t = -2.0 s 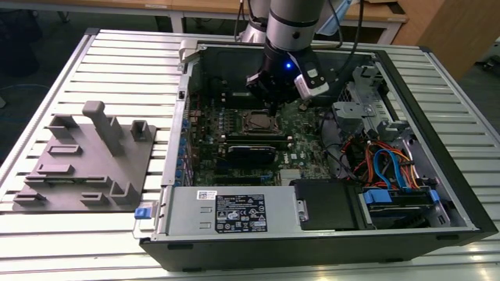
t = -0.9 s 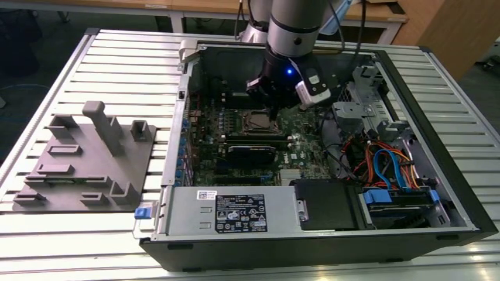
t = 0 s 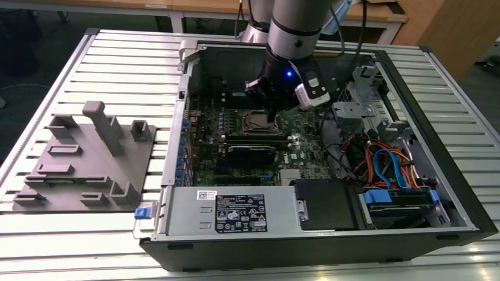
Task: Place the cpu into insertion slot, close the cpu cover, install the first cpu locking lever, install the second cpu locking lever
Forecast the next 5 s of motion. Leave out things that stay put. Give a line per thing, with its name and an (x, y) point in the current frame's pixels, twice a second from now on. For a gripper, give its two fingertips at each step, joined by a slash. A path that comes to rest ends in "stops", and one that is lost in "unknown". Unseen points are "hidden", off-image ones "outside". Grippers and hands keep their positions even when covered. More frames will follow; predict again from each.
metal cpu locking lever: (274, 123) (272, 123) (270, 124) (268, 124) (266, 126) (264, 127) (262, 128) stops
gripper: (269, 124)/(269, 124) (269, 127)/(269, 127) (265, 127)/(265, 127) (262, 129)/(262, 129) (257, 130)/(257, 130) (253, 132)/(253, 132) (252, 133)/(252, 133) (252, 135)/(252, 135) (251, 136)/(251, 136) stops

